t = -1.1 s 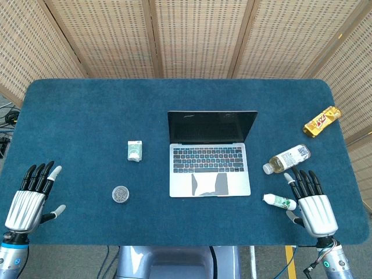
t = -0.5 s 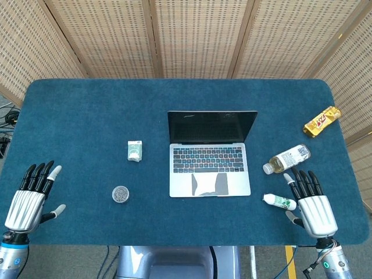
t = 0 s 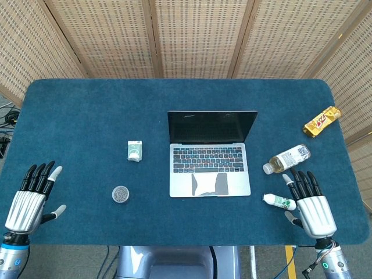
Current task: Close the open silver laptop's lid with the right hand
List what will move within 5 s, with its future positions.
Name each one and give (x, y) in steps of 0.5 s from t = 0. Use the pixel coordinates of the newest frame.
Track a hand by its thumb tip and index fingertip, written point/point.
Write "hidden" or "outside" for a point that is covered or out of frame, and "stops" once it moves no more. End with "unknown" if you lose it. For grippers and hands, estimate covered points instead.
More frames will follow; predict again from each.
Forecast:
silver laptop: (210, 154) (210, 154) (210, 154) (210, 154) (210, 154) (210, 154) (210, 154) (210, 154) (210, 155) (210, 158) (210, 162)
left robot hand: (65, 206)/(61, 167) (65, 205)/(61, 166) (65, 204)/(60, 165) (64, 202)/(60, 163) (65, 201)/(61, 162) (66, 200)/(62, 161) (66, 199)/(63, 161) (66, 199)/(63, 161) (68, 199)/(65, 161) (69, 201)/(68, 163) (70, 202)/(70, 164)
right robot hand: (285, 212)/(283, 175) (281, 206)/(279, 169) (260, 176)/(254, 141) (239, 156)/(230, 126) (219, 144)/(209, 116) (217, 135)/(207, 109) (218, 129)/(208, 102) (219, 127)/(211, 102) (219, 128)/(211, 106) (217, 133)/(209, 112) (219, 138)/(211, 118)

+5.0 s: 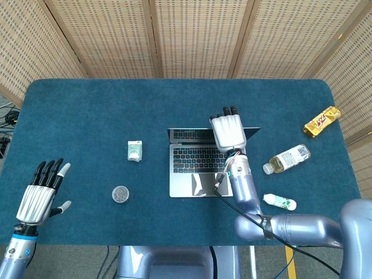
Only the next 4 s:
silver laptop: (210, 162) (210, 166) (210, 169) stops
left robot hand: (70, 202)/(70, 164) (71, 203)/(71, 166) (73, 204)/(73, 167) (74, 205)/(74, 168) (74, 206)/(75, 169) (75, 206)/(77, 169) (75, 206)/(77, 169) (75, 206)/(77, 169) (74, 205)/(74, 168)
right robot hand: (219, 138)/(211, 118) (224, 145)/(217, 125) (232, 154)/(227, 135) (232, 165)/(227, 148) (231, 175)/(226, 158) (233, 182)/(230, 166) (235, 186)/(234, 171) (234, 188)/(234, 175) (240, 186)/(237, 167)

